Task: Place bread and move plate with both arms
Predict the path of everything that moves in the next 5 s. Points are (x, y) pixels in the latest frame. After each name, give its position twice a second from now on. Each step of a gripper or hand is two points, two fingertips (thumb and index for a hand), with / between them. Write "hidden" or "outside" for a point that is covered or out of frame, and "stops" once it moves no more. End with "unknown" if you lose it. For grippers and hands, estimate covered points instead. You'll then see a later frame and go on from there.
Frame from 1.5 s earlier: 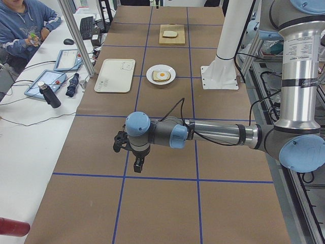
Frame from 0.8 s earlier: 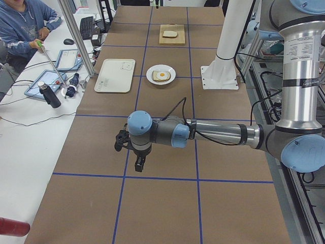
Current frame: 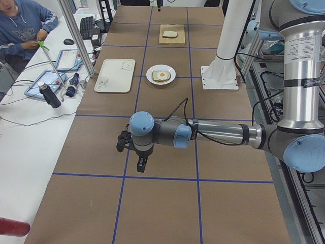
plain bread slice: (170, 34) (170, 34) (170, 34) (170, 34) (170, 34) (170, 34) (170, 34) (170, 34) (170, 34) (166, 35) (160, 37)
hand on the left: (38, 43)/(40, 46) (34, 41)/(36, 44) (29, 40)/(32, 42) (28, 40)/(32, 42) (28, 41)/(32, 42) (28, 41)/(32, 43) (27, 41)/(30, 42) (26, 40)/(29, 42) (29, 42)/(32, 43) stops
hand on the right: (38, 36)/(39, 41) (35, 37)/(35, 41) (32, 38)/(32, 42) (32, 38)/(31, 42) (32, 38)/(32, 42) (32, 39)/(32, 43) (30, 39)/(30, 42) (29, 39)/(28, 42) (32, 39)/(32, 43) stops
robot's right gripper: (160, 12)/(160, 9) (164, 18)/(164, 15) (167, 28)/(167, 24) (167, 30)/(167, 27) (168, 31)/(168, 28) (168, 32)/(168, 30) (169, 33)/(168, 31) (168, 33)/(168, 32) (167, 32)/(167, 32) (166, 30)/(166, 30) (158, 32)/(158, 32)

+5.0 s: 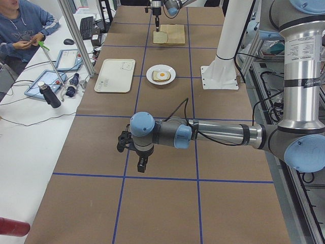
plain bread slice: (160, 37) (161, 47) (161, 57) (161, 68) (162, 72) stops
robot's left gripper: (143, 168)/(148, 151) (144, 170)/(149, 152) (145, 171)/(150, 153) (145, 171)/(150, 153) (145, 171)/(150, 153) (145, 171)/(150, 153) (145, 170)/(150, 153) (145, 170)/(149, 152) (145, 168)/(149, 151) (143, 139)/(144, 123) (149, 104)/(147, 90)
robot's right gripper: (158, 32)/(158, 32) (153, 41)/(153, 41) (155, 52)/(155, 52) (158, 61)/(158, 61) (159, 66)/(159, 66) (159, 66)/(159, 66) (159, 67)/(159, 66) (159, 67)/(159, 67) (157, 65)/(158, 64) (151, 51)/(153, 50) (148, 39)/(150, 37)

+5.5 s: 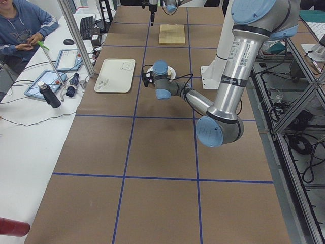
plain bread slice: (162, 73) (162, 73) (162, 73) (162, 73) (162, 73) (162, 73) (161, 71) (157, 67) (149, 62) (136, 57) (125, 62)
white round plate: (161, 75) (161, 75) (161, 75) (161, 75) (161, 75) (161, 75) (160, 73) (156, 69) (148, 64) (136, 60) (125, 64)
toast with fried egg: (161, 76) (161, 76) (161, 76) (161, 76) (161, 76) (161, 76) (160, 74) (157, 70) (149, 65) (136, 61) (126, 65)
hand on the left: (29, 45)/(33, 47) (29, 45)/(33, 47) (28, 42)/(31, 44) (27, 40)/(31, 43) (27, 39)/(30, 41) (27, 38)/(30, 40) (23, 36)/(27, 39) (19, 28)/(21, 31) (18, 17)/(20, 18) (21, 6)/(23, 4) (23, 22)/(26, 22)
hand on the right: (29, 40)/(28, 44) (29, 40)/(29, 44) (30, 39)/(30, 43) (29, 38)/(30, 42) (28, 38)/(30, 41) (27, 37)/(29, 40) (27, 38)/(28, 42) (26, 40)/(26, 44) stops
robot's left gripper: (159, 89)/(156, 78) (164, 88)/(161, 77) (165, 86)/(163, 79) (166, 86)/(164, 80) (167, 84)/(166, 79) (167, 84)/(166, 79) (167, 82)/(167, 80) (165, 76)/(165, 75) (156, 67)/(156, 67) (146, 63)/(145, 63) (133, 68)/(132, 67)
robot's right gripper: (152, 26)/(153, 23) (155, 15)/(154, 11) (155, 14)/(154, 9) stops

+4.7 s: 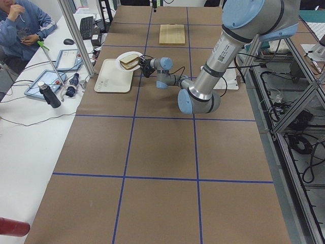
plain bread slice: (129, 59) (122, 64) (116, 68) stops
white round plate: (129, 62) (122, 67) (117, 70) stops
toast with fried egg: (130, 63) (122, 67) (117, 71) stops
hand on the left: (22, 9)/(25, 9) (25, 31)/(28, 32) (26, 46)/(29, 48) (25, 45)/(29, 48) (25, 45)/(28, 47) (25, 44)/(28, 47) (25, 44)/(28, 47) (25, 44)/(29, 47) stops
hand on the right: (24, 39)/(21, 42) (27, 41)/(25, 45) (28, 43)/(28, 47) (28, 42)/(28, 46) (28, 42)/(28, 46) (28, 41)/(28, 45) (28, 41)/(27, 44) (27, 40)/(27, 44) stops
robot's left gripper: (140, 65)/(140, 64) (129, 70)/(129, 69) (128, 72)/(128, 72) (128, 73)/(128, 73) (130, 73)/(128, 71) (134, 70)/(130, 65) (140, 74)/(135, 69) (141, 92)/(138, 80) (122, 117)/(123, 104) (107, 148)/(113, 136) (114, 159)/(120, 144)

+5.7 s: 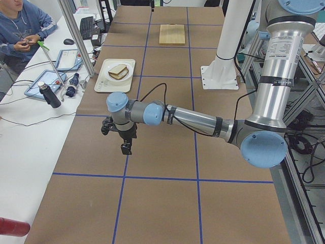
robot's left gripper: (130, 154)/(135, 139) (136, 158)/(141, 143) (141, 163)/(146, 148) (142, 164)/(148, 149) (140, 161)/(147, 146) (142, 159)/(148, 144) stops

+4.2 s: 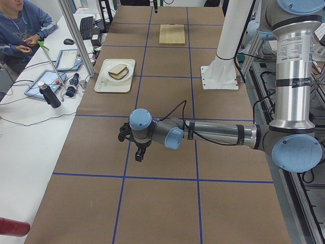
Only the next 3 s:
hand on the left: (28, 48)/(31, 50) (28, 46)/(31, 49) (26, 39)/(29, 42) (22, 24)/(22, 24) (18, 10)/(15, 9) stops

